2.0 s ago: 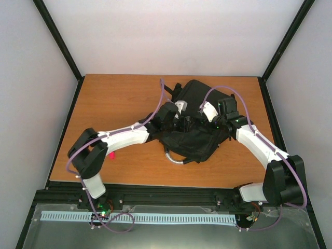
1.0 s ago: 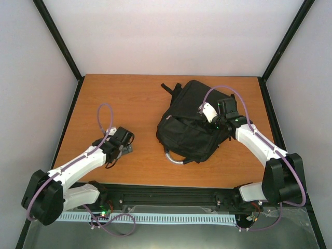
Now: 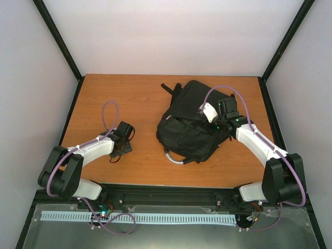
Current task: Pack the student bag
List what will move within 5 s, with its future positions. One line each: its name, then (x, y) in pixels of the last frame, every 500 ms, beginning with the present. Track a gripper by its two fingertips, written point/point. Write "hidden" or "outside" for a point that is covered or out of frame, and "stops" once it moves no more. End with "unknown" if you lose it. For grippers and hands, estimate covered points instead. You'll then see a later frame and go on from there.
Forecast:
pink highlighter: hidden hidden hidden hidden (181, 137) (191, 128) hidden hidden (192, 126) hidden hidden
robot's left gripper: (116, 152)/(126, 148) (122, 149)/(127, 147) (134, 152)/(138, 151) (157, 148)/(161, 148) (178, 142)/(182, 143) (189, 133)/(193, 134) (189, 127)/(196, 128) (185, 135)/(186, 135) (190, 134)/(190, 134) (198, 123)/(198, 123) (191, 125)/(196, 126)

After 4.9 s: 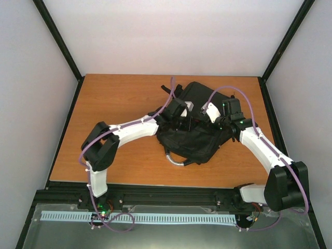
black backpack: (196, 123) (196, 123) (196, 123) (196, 123) (188, 128) stops
robot's left gripper: (192, 125)/(196, 126) (157, 127)/(170, 128) (154, 128)/(164, 127) (162, 126)/(162, 126) (154, 140)/(154, 140) (157, 150)/(159, 150) (146, 145)/(155, 143) (149, 136)/(157, 133) (153, 135)/(158, 133) (153, 132)/(160, 129) (158, 128)/(159, 128)
robot's right gripper: (204, 122)/(204, 122) (197, 130)/(203, 123) (196, 131)/(202, 124) (196, 126)/(201, 119) (195, 130)/(199, 125) (198, 127)/(203, 121) (186, 131)/(189, 124) (180, 132)/(183, 126) (180, 134)/(183, 129) (193, 127)/(199, 120) (204, 128)/(211, 122)

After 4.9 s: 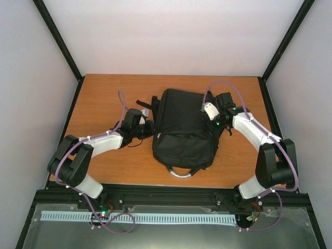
black backpack: (188, 129) (182, 131) (178, 133) (177, 134) stops
robot's left gripper: (159, 128)/(159, 128) (152, 136)/(152, 136) (151, 137)/(151, 137) (150, 138)/(150, 138) (149, 137)/(149, 137) (149, 137)/(149, 137) (147, 137)/(147, 137) (148, 136)/(148, 136) (148, 138)/(148, 138) (139, 140)/(147, 134) (134, 154)/(140, 149)
robot's right gripper: (204, 129)/(212, 123) (194, 120)/(201, 114) (164, 143)/(166, 133) (153, 152)/(154, 141) (150, 151)/(152, 142) (152, 145)/(153, 142) (155, 142)/(155, 142) (160, 142)/(160, 142) (164, 142)/(167, 139) (152, 148)/(155, 140) (144, 154)/(146, 143)

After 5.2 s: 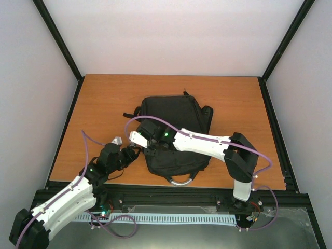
robot's left gripper: (135, 154)/(140, 149) (134, 154)/(141, 148) (142, 147)/(149, 140) (149, 140)/(153, 136) (154, 135)/(154, 135) (153, 136)/(153, 136) (152, 137)/(152, 137) (152, 138)/(152, 138) (147, 138)/(154, 134) (142, 123)/(156, 120) (133, 111)/(150, 112)
robot's right gripper: (144, 149)/(146, 142) (148, 143)/(148, 142) (155, 142)/(155, 142) (154, 140)/(154, 139) (157, 135)/(158, 135) (177, 131)/(177, 131) (197, 128)/(197, 128) (209, 126)/(209, 126) (207, 123)/(214, 121) (214, 112)/(223, 108) (220, 93)/(237, 87)

